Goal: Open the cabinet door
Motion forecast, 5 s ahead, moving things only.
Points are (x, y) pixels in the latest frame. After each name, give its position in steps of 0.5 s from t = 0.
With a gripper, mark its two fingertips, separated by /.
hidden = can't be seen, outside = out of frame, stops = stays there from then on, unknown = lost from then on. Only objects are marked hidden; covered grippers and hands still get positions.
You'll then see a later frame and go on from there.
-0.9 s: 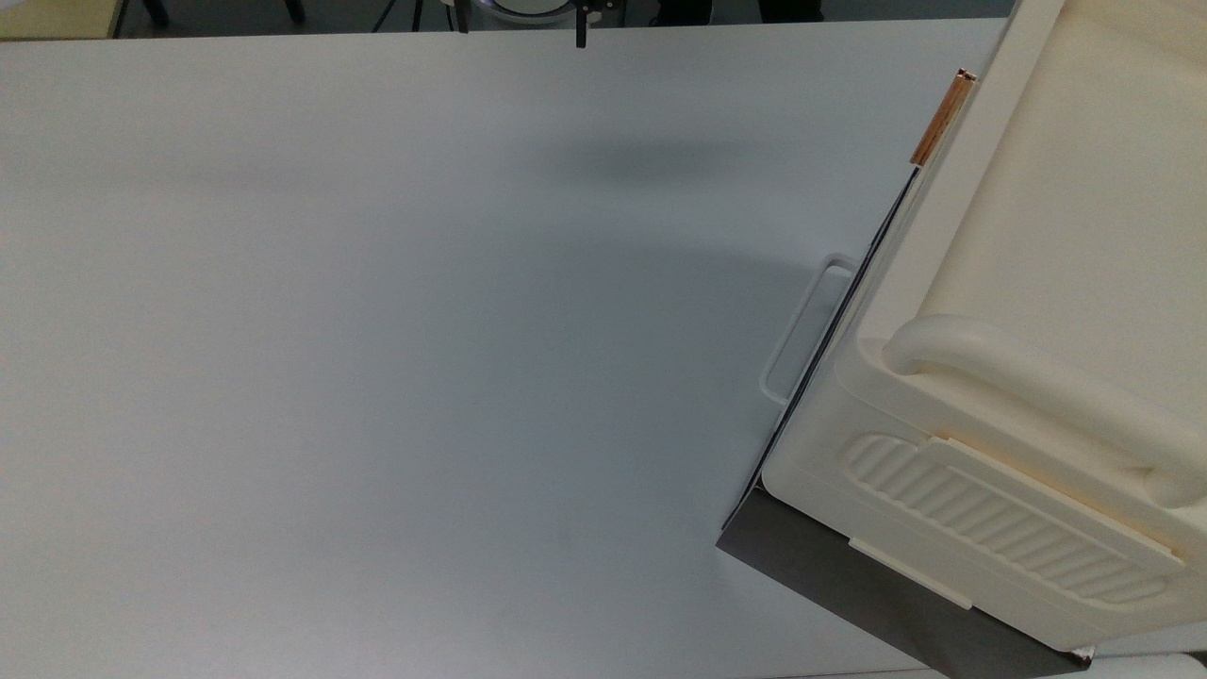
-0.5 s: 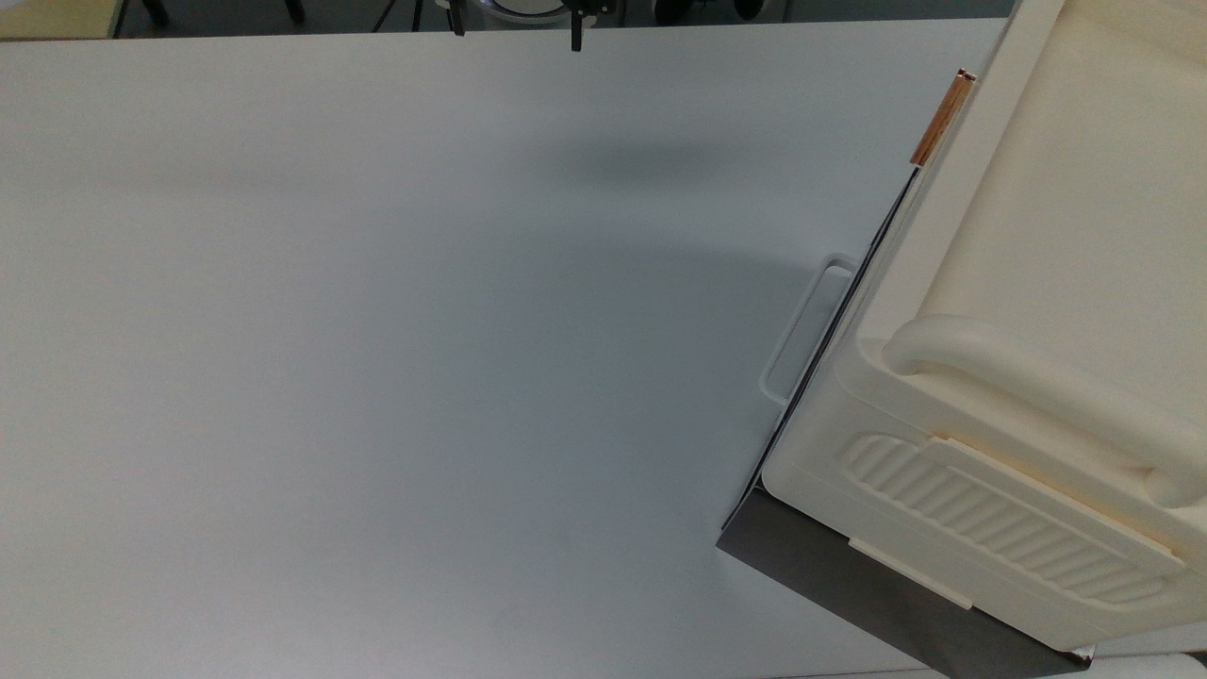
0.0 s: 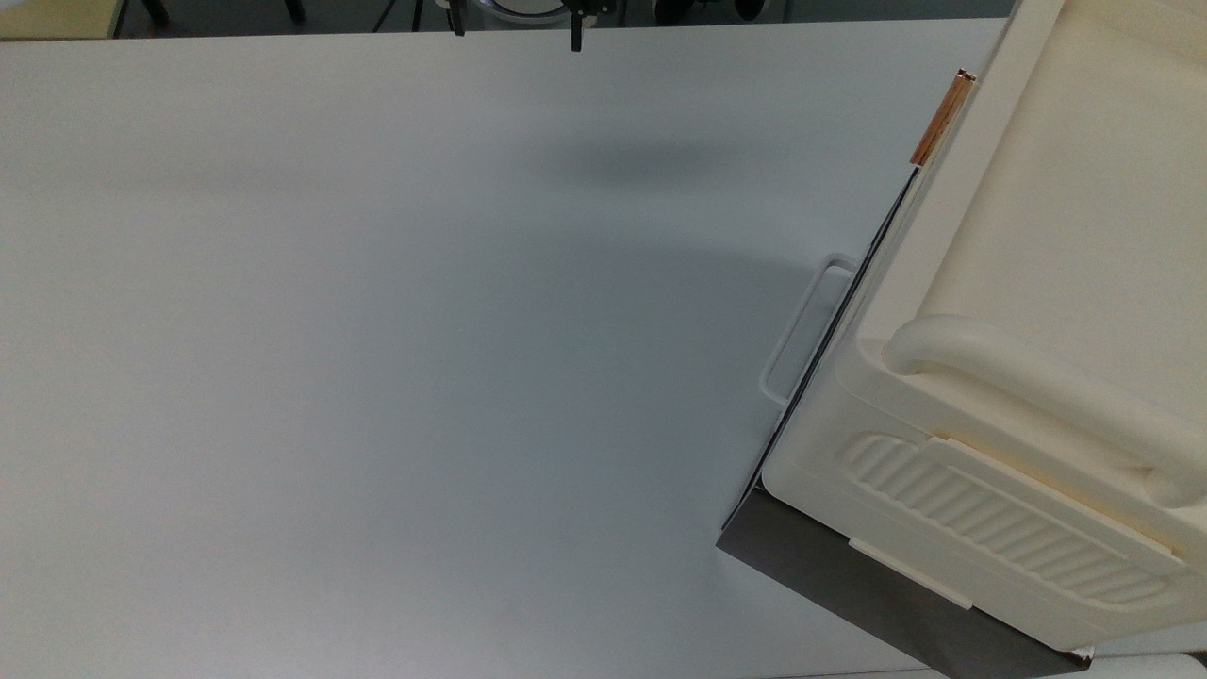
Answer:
cream cabinet door with copper handle: (894, 238) (894, 238) (894, 238) (894, 238) (894, 238) (894, 238) (894, 238) (892, 236) (861, 230) (840, 224) (835, 223)
gripper: (467, 27)/(575, 41) (552, 42)/(663, 34) (745, 61)/(840, 19) (844, 99)/(914, 37) (902, 120)/(959, 58) (925, 122)/(968, 71) (939, 119)/(952, 101) (939, 116)/(947, 105) (828, 90)/(854, 59) (684, 4)/outside outside

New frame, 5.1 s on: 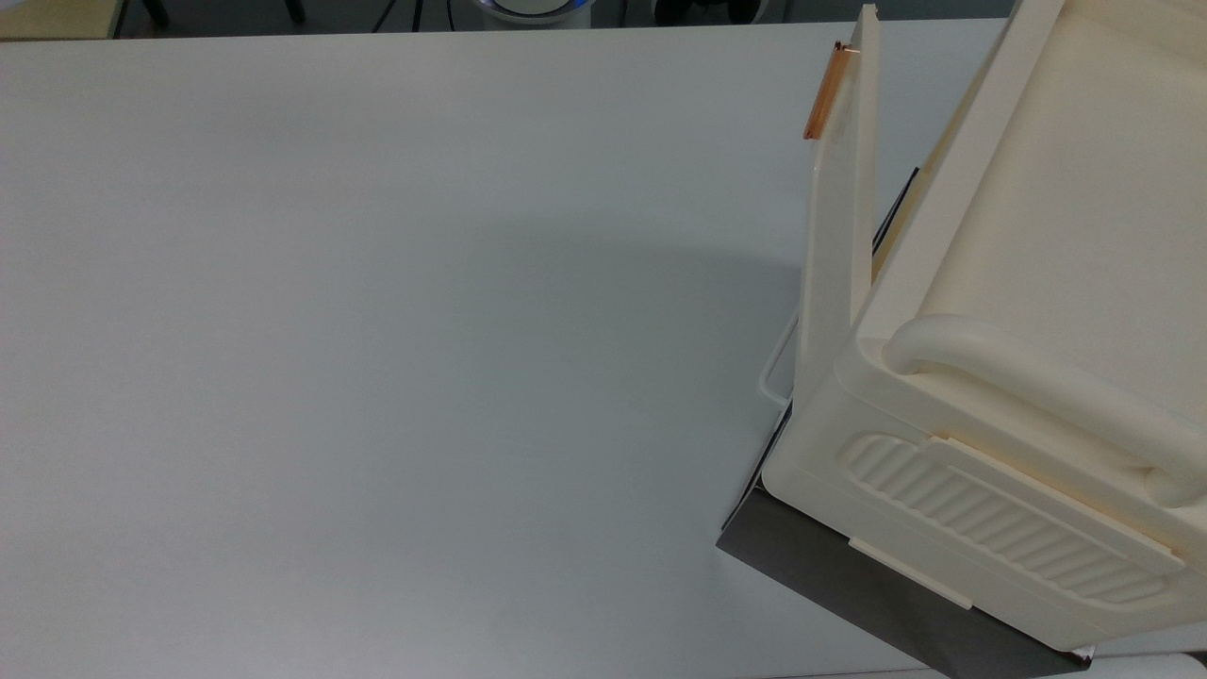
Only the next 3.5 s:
cream cabinet door with copper handle: (835, 223) (835, 223) (810, 237) (691, 315) (647, 321) (667, 282) (660, 291) (643, 319)
gripper: outside (910, 19)/outside (890, 77)/(951, 9) (636, 116)/(730, 64) (588, 104)/(689, 62) (588, 120)/(693, 82) (550, 157)/(660, 124) (525, 126)/(633, 106)

